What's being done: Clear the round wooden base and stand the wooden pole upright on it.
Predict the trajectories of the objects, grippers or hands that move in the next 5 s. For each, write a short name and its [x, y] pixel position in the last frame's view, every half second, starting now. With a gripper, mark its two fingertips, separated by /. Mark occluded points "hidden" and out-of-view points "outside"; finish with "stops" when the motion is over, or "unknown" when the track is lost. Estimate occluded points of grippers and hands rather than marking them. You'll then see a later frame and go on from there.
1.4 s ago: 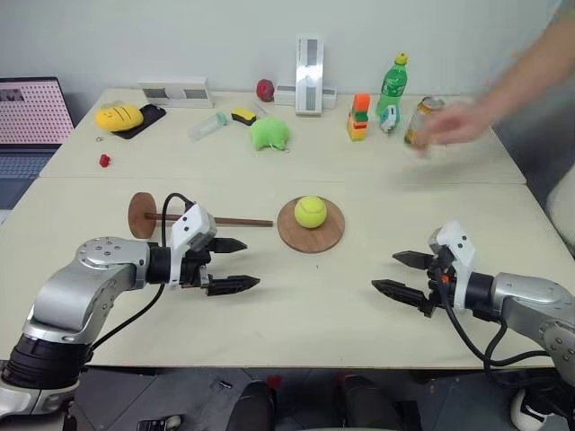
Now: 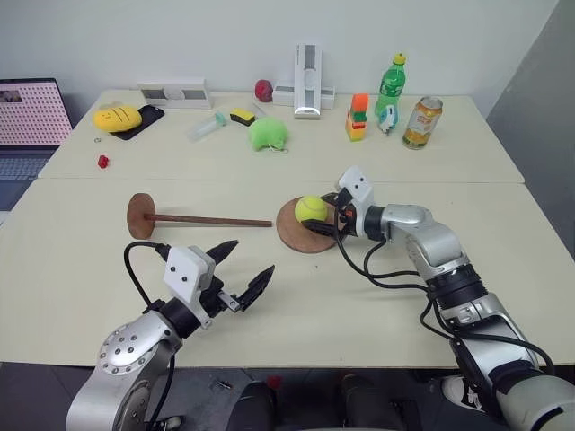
yellow tennis ball: [311, 212] [341, 192] [380, 166] [427, 169] [432, 180] hidden hidden hidden [451, 191] stops
wooden pole with round cap: [182, 218] [182, 218] [182, 218] [182, 218] [182, 218] [182, 218] [185, 213] [187, 209] [197, 202] [236, 171] [275, 141]
left gripper: [239, 241]/[275, 265] [252, 230]/[286, 257] [265, 220]/[297, 250] [282, 213]/[313, 244] [275, 219]/[307, 242] [241, 216]/[273, 214] [216, 212]/[238, 210] [190, 207]/[203, 207] [184, 197]/[190, 200] [228, 165]/[232, 169] [271, 133]/[275, 139]
right gripper: [320, 198]/[301, 223] [352, 183]/[332, 206] [389, 159]/[369, 174] [432, 152]/[410, 165] [433, 140]/[403, 154] [400, 146]/[370, 171] [377, 162]/[353, 191] [355, 177]/[335, 211] [343, 187]/[325, 223] [348, 200]/[327, 232] [353, 212]/[330, 242]

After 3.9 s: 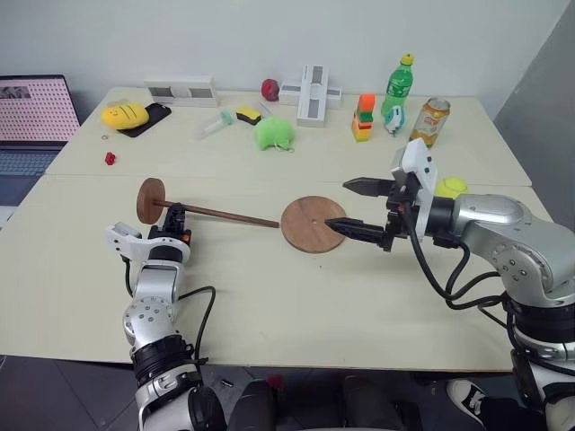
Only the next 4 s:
wooden pole with round cap: [190, 208] [228, 178] [267, 147] [304, 118] [310, 128] [311, 134] [308, 140] [309, 146] [309, 151]
left gripper: [175, 204]/[181, 206] [219, 172]/[224, 175] [262, 140]/[266, 145] [303, 110]/[305, 117] [309, 121]/[311, 128] [310, 128]/[312, 136] [307, 144]/[309, 151] [305, 170]/[308, 178] [303, 197]/[307, 206]
right gripper: [341, 185]/[324, 221] [347, 197]/[327, 231] [352, 209]/[329, 240] [354, 221]/[329, 250] [360, 222]/[333, 249] [365, 222]/[336, 247] stops

